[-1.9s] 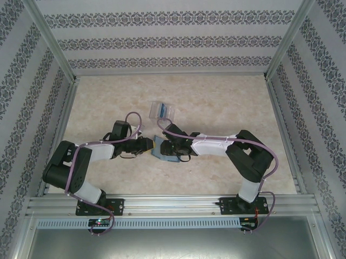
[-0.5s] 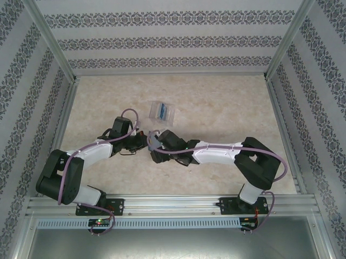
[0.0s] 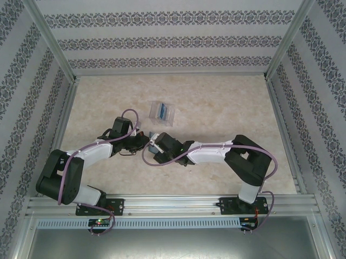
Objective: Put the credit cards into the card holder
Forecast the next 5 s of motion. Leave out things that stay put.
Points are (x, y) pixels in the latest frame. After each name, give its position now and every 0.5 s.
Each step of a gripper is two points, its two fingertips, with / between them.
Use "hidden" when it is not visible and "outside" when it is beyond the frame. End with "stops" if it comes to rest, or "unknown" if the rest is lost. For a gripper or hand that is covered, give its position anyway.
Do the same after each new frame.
robot's left gripper: (151, 144)/(151, 144) (151, 144)/(152, 144) (152, 145)/(152, 145) (152, 145)/(152, 145) (152, 145)/(152, 145) (152, 147)/(152, 147) (140, 150)/(152, 146) (134, 146)/(149, 143) (132, 143)/(148, 140) (137, 113)/(155, 111) (153, 108)/(165, 108)
robot's right gripper: (158, 155)/(166, 145) (158, 153)/(165, 143) (157, 158)/(163, 147) (161, 155)/(168, 143) (166, 149)/(176, 138) (158, 141)/(169, 137) (166, 139)/(175, 139) (172, 121)/(183, 123) (180, 115)/(191, 117) (195, 114)/(207, 117) (202, 116)/(214, 119)

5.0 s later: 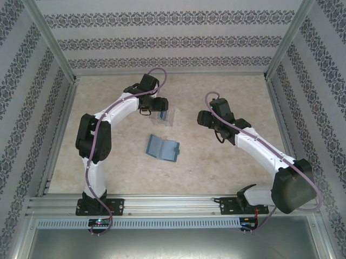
orange credit card: hidden hidden hidden (163, 114) (163, 114) (163, 111) (162, 109) (166, 110) (169, 111) (169, 113) (167, 116)
blue credit card: (163, 111) (163, 111) (164, 112) (166, 113) (169, 113) (170, 113) (169, 113) hidden hidden hidden hidden
robot's left gripper: (153, 108)/(165, 108) (156, 110)/(169, 109) (159, 112)/(169, 111) (161, 112)/(167, 111) (163, 112)/(165, 111) (162, 112)/(162, 112) (156, 102)/(156, 102) (162, 112)/(163, 112) (165, 111)/(166, 111) (163, 109)/(167, 112) (152, 109)/(162, 105)
robot's right gripper: (202, 116)/(214, 119) (204, 116)/(217, 119) (203, 116)/(215, 119) (202, 117)/(215, 120) (202, 117)/(215, 120) (202, 118)/(214, 120) (198, 118)/(209, 121) (175, 120)/(183, 118) (172, 117)/(175, 115) (173, 117)/(173, 117) (166, 134)/(166, 134)

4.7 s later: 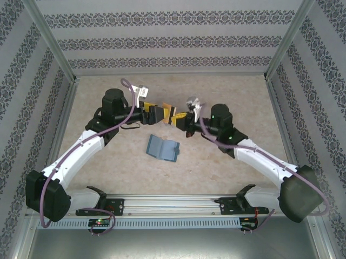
orange credit card: (169, 114) (166, 118) (163, 122) (160, 127) (161, 127) (159, 126) (158, 125) (160, 123) (162, 122) (164, 130) (167, 145)
robot's left gripper: (158, 107)/(168, 111) (148, 116)/(159, 110) (152, 125)/(159, 120) (159, 124)/(162, 120) (161, 122)/(161, 121) (156, 120)/(156, 120) (157, 120)/(158, 120) (159, 117)/(160, 117) (160, 117)/(160, 117) (156, 123)/(161, 117) (140, 145)/(150, 143)
robot's right gripper: (172, 119)/(172, 119) (167, 131)/(167, 131) (166, 132)/(166, 132) (166, 129)/(166, 129) (167, 130)/(168, 128) (180, 133)/(188, 124) (173, 129)/(176, 133) (164, 124)/(165, 128) (166, 122)/(166, 125) (169, 129)/(169, 129) (173, 149)/(173, 149)

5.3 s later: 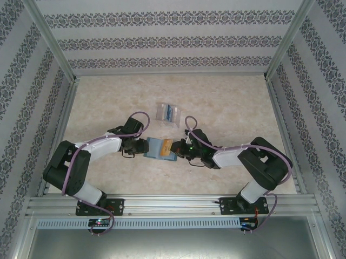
orange credit card: (167, 147) (163, 151) (162, 150) (163, 147) (160, 148) (157, 148) stops
robot's right gripper: (170, 148)/(170, 148) (167, 151)/(167, 151) (166, 150)/(166, 150) (167, 148)/(167, 148) (164, 149)/(164, 149) (161, 149)/(161, 149) (156, 149)/(159, 150) (160, 150)/(162, 150) stops

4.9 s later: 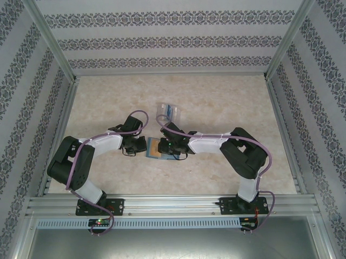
robot's right gripper: (161, 149)/(163, 150) (161, 144)/(165, 144) (159, 148)/(165, 149) (159, 149)/(164, 149) (158, 149)/(162, 150) (161, 149)/(166, 149) (168, 151)/(175, 152) (169, 153)/(176, 155) (172, 154)/(179, 156) stops

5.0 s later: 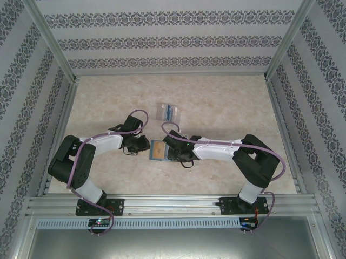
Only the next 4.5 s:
robot's right gripper: (172, 155)/(178, 156) (173, 155)/(177, 156) (171, 156)/(177, 157) (172, 157)/(178, 158) (172, 157)/(179, 159) (171, 157)/(177, 158) (168, 156)/(175, 157) (165, 154)/(171, 155) (163, 150)/(169, 151) (165, 146)/(172, 148)

